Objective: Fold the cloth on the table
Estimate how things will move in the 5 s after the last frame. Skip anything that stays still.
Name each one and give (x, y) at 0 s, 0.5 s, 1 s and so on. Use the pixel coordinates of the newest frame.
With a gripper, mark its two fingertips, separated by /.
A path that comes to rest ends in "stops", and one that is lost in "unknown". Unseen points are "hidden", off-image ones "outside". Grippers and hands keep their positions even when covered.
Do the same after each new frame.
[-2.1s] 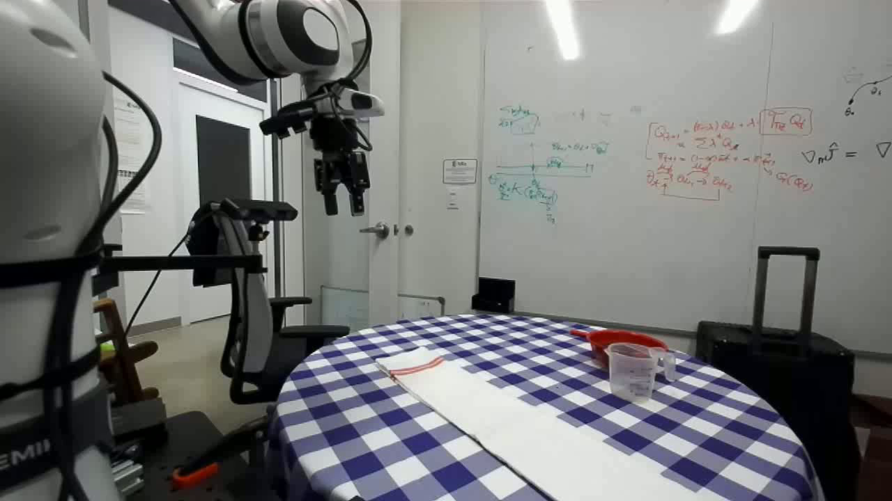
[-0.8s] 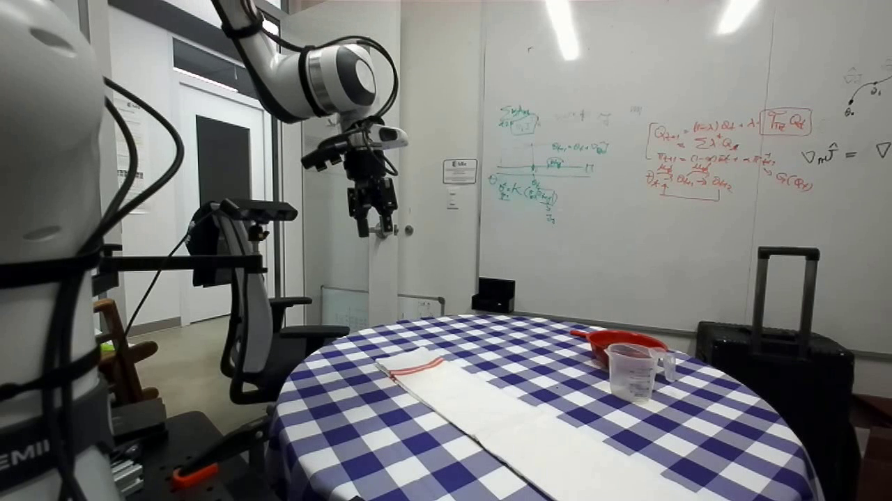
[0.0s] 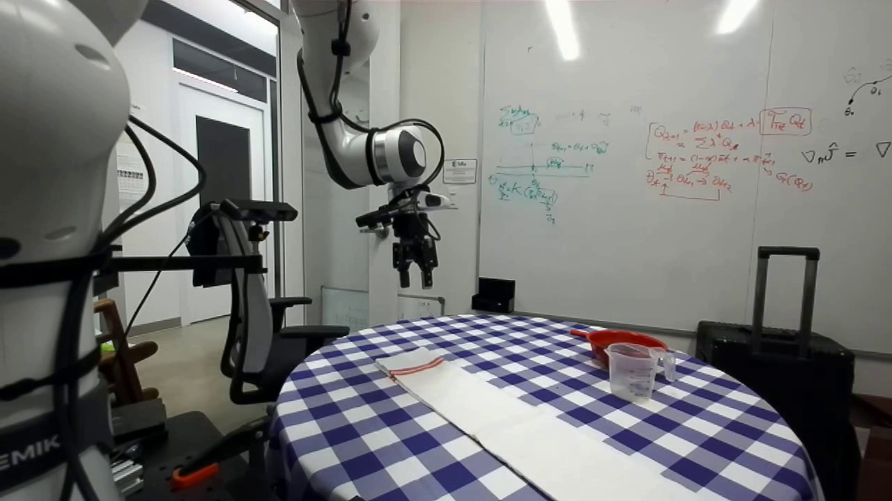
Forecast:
white towel with red stripes: (541, 444) (541, 444) (541, 444) (541, 444) (541, 444) (539, 442) (513, 418) (475, 372) (459, 340) (463, 325) (476, 301)
gripper: (428, 288)/(407, 287) (433, 313)/(412, 311) (439, 336)/(419, 334) (442, 343)/(422, 342) (438, 354)/(425, 355) (432, 353)/(429, 354) (413, 318)/(412, 318) (403, 251)/(401, 251) (401, 216)/(398, 216) (433, 185)/(430, 187) (465, 158)/(461, 161)

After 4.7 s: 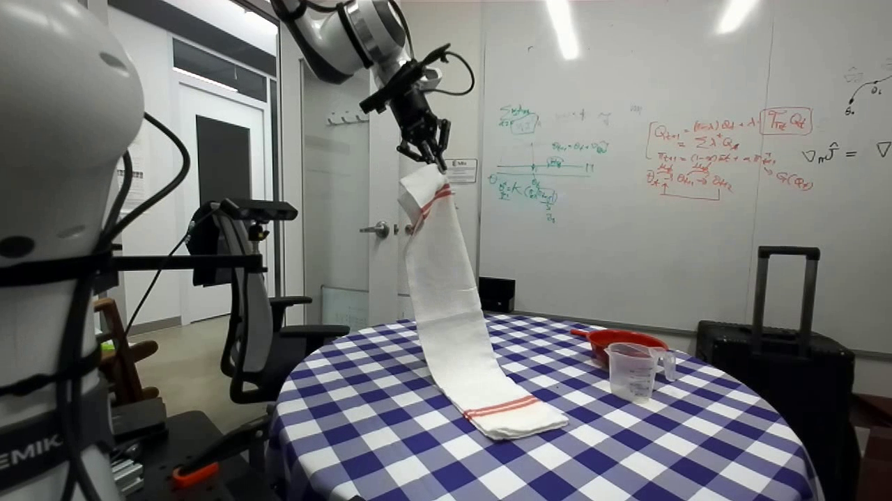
white towel with red stripes: (464, 320) (481, 292) (497, 271) (504, 297) (511, 322) (503, 340) (492, 358) (492, 368) (503, 365) (511, 366) (512, 379)
gripper: (445, 175)/(442, 176) (475, 146)/(472, 149) (511, 93)/(507, 98) (503, 144)/(499, 149) (508, 192)/(504, 196) (488, 237)/(484, 239) (469, 275)/(466, 277) (475, 296)/(471, 297) (510, 299)/(505, 301) (535, 286)/(530, 290) (525, 326)/(521, 330)

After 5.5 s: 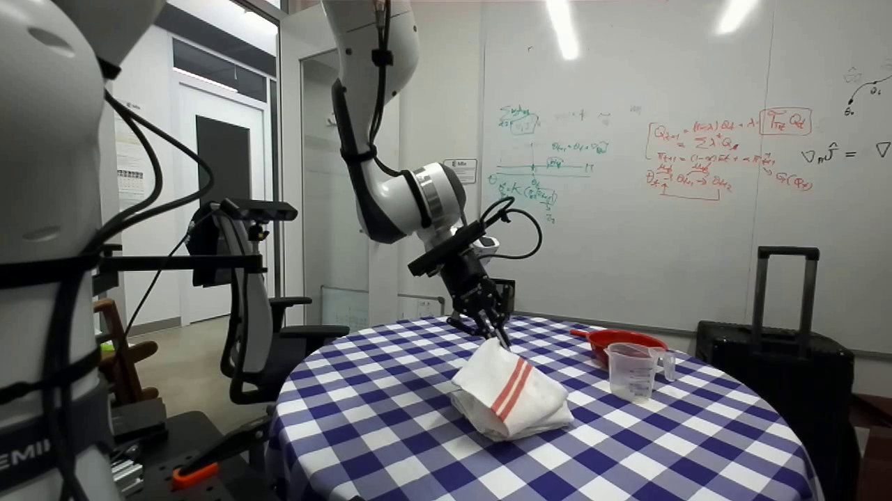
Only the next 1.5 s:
gripper: (509, 350)/(504, 353) (473, 345)/(469, 346) (497, 363)/(493, 364) (516, 380)/(504, 383)

